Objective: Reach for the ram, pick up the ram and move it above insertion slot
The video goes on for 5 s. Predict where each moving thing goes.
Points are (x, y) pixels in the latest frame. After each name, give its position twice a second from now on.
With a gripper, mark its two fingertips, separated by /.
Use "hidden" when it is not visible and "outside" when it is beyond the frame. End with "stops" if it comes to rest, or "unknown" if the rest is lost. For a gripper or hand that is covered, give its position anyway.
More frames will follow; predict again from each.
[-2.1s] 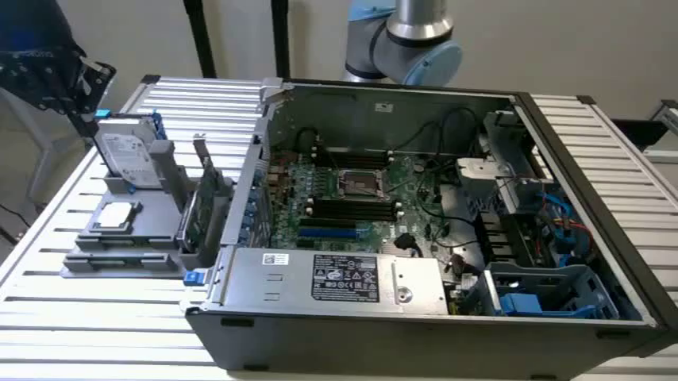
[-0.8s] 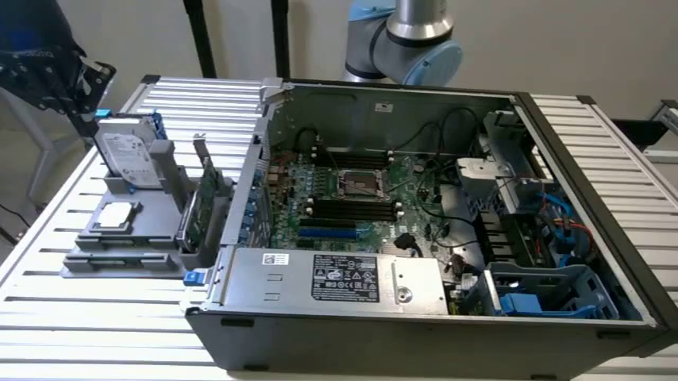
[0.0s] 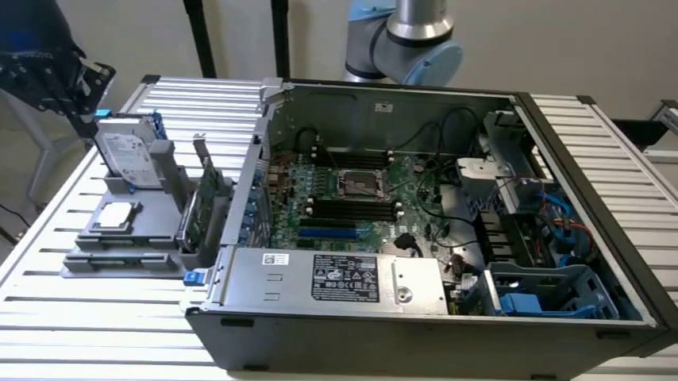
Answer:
gripper: (91, 134)/(91, 134) (91, 143)/(90, 143) (92, 153)/(91, 153) (97, 161)/(97, 161) (103, 169)/(102, 169) (102, 179)/(102, 179) (99, 186)/(99, 186) stops

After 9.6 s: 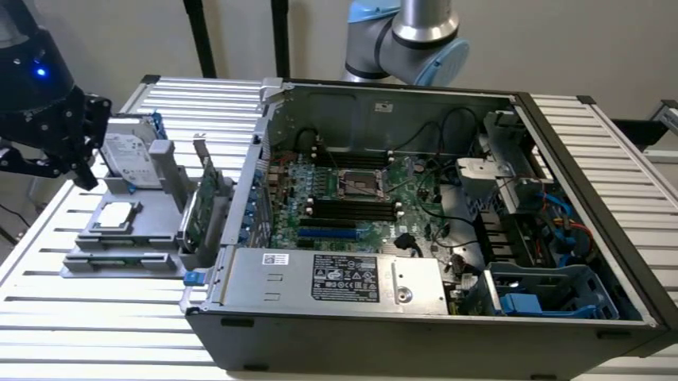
gripper: (91, 187)/(91, 187) (91, 187)/(91, 188) (91, 188)/(91, 188) (92, 188)/(92, 188) (94, 188)/(93, 188) (96, 185)/(92, 191) (100, 184)/(91, 197) (103, 190)/(94, 203) (105, 196)/(97, 209) (107, 202)/(100, 215) (109, 209)/(101, 223)

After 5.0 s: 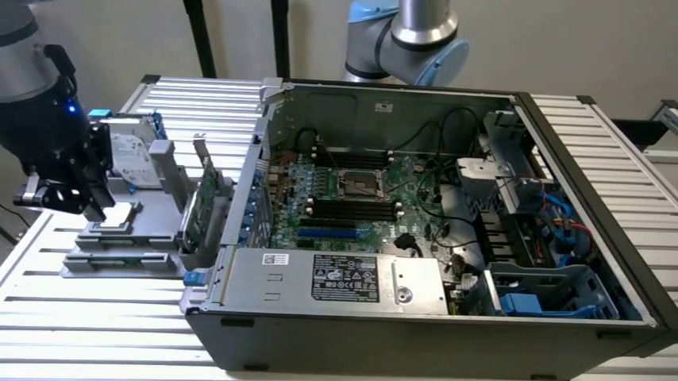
gripper: (109, 209)/(101, 223) (110, 217)/(103, 230) (112, 223)/(104, 236) (111, 229)/(104, 242) (110, 234)/(103, 247) (112, 238)/(105, 251) (115, 242)/(109, 255) (118, 246)/(112, 259) (121, 249)/(115, 263) (124, 253)/(119, 266) (126, 255)/(121, 268)

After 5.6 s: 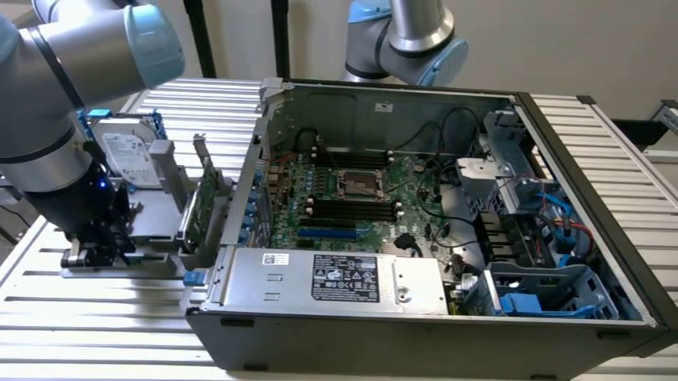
green RAM stick: (117, 261) (117, 261) (117, 261) (117, 260) (118, 258) (118, 258) (118, 258) (118, 258) (115, 255) (112, 248) (108, 242)
gripper: (128, 257)/(123, 270) (128, 257)/(124, 270) (126, 257)/(122, 270) (127, 255)/(122, 268) (125, 259)/(123, 265) (124, 261)/(123, 263) (124, 261)/(123, 263) (124, 261)/(123, 263) (122, 259)/(122, 261) (118, 252)/(117, 254) (112, 242)/(112, 244)

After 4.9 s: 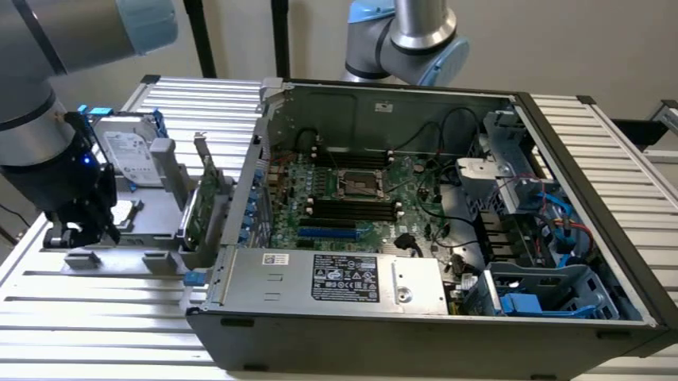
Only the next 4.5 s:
green RAM stick: (109, 243) (105, 234) (100, 221) (96, 206) (92, 191) (93, 176) (96, 161) (100, 146) (116, 141) (129, 138)
gripper: (114, 244)/(113, 246) (108, 234)/(107, 236) (103, 223)/(102, 225) (102, 209)/(101, 212) (103, 194)/(102, 196) (104, 177)/(103, 179) (107, 159)/(106, 161) (118, 145)/(117, 147) (135, 138)/(134, 141) (153, 135)/(153, 137)

